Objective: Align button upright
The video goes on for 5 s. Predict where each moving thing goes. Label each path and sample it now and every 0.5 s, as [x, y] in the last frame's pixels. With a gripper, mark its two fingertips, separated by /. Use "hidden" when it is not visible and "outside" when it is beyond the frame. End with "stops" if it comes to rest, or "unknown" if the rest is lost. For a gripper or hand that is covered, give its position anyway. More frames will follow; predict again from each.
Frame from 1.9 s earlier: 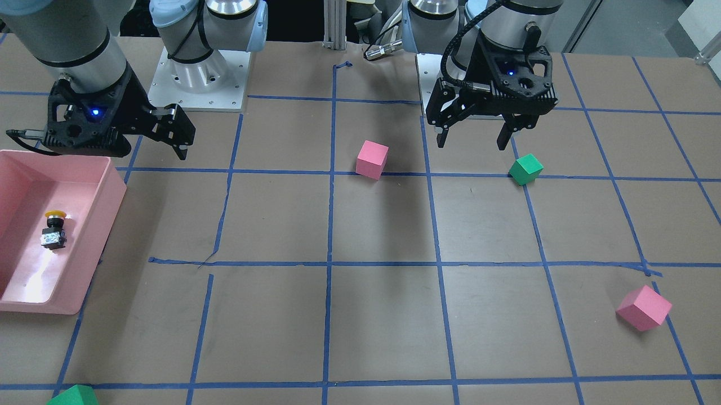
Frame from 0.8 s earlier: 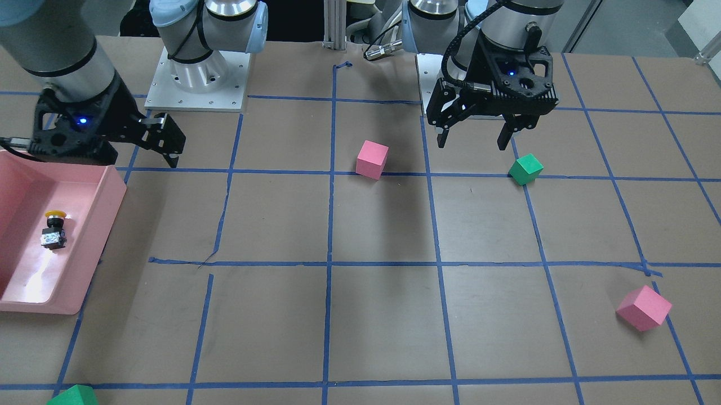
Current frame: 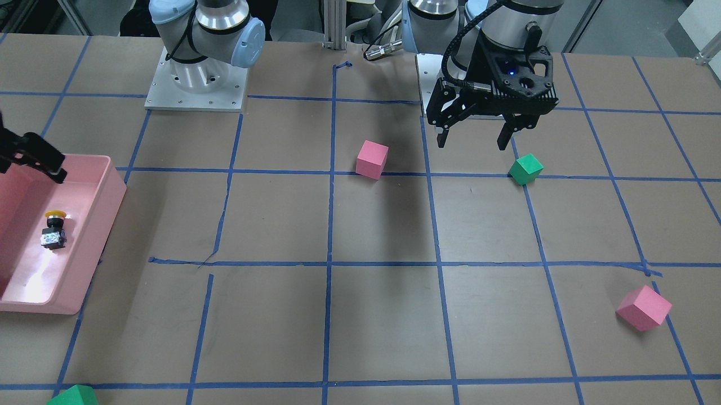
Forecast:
yellow-capped black push button: [53, 230] [53, 230] [53, 230] [53, 230] [49, 231] [43, 233] [12, 215] [54, 233] hidden hidden hidden
robot's right gripper: [64, 178]/[13, 169] [31, 222]/outside [58, 239]/[17, 230] [67, 241]/[28, 232] [73, 242]/[38, 235] [57, 243]/[40, 240] [14, 229]/outside [52, 234]/[28, 234] [183, 273]/[159, 274] [295, 297]/[274, 298] [340, 305]/[321, 306]

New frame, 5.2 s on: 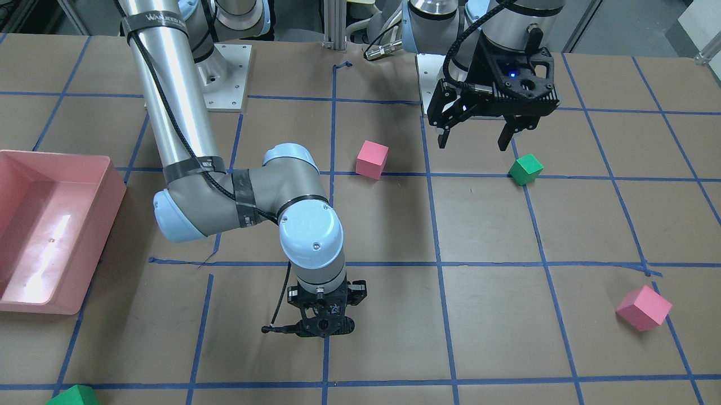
robot's left gripper: [500, 147]/[444, 147] [504, 154]/[449, 154] [492, 163]/[439, 164] [449, 203]/[399, 201] [421, 224]/[378, 224] [393, 249]/[354, 250] [370, 270]/[334, 271] [364, 278]/[330, 279] [359, 285]/[331, 285] [352, 288]/[334, 287] [349, 289]/[330, 288]
robot's right gripper: [346, 307]/[327, 309] [350, 308]/[330, 310] [356, 293]/[311, 298] [297, 273]/[248, 276] [222, 219]/[168, 217] [214, 171]/[159, 170] [214, 167]/[159, 166] [214, 164]/[159, 163] stops

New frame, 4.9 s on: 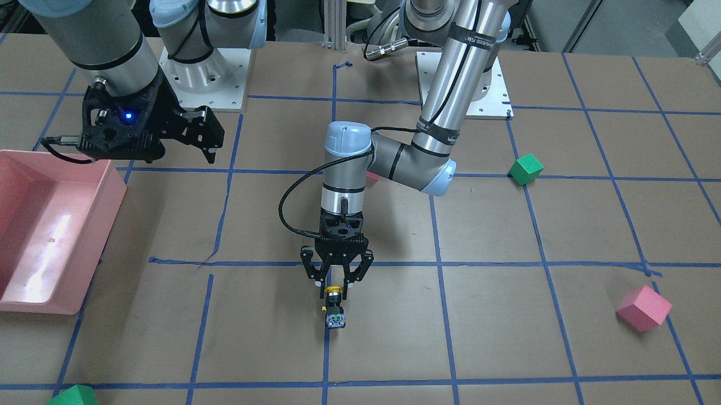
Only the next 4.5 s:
yellow-capped black push button: [335, 307] [342, 265] [325, 248] [325, 249] [328, 253] stops
robot's left gripper: [348, 293]/[329, 292] [350, 249]/[332, 253] [335, 232]/[322, 243] [337, 241]/[326, 254] [334, 238]/[324, 251] [337, 236]/[324, 253] [355, 232]/[329, 261] [392, 186]/[355, 207] [458, 145]/[406, 146] [480, 141]/[424, 134]

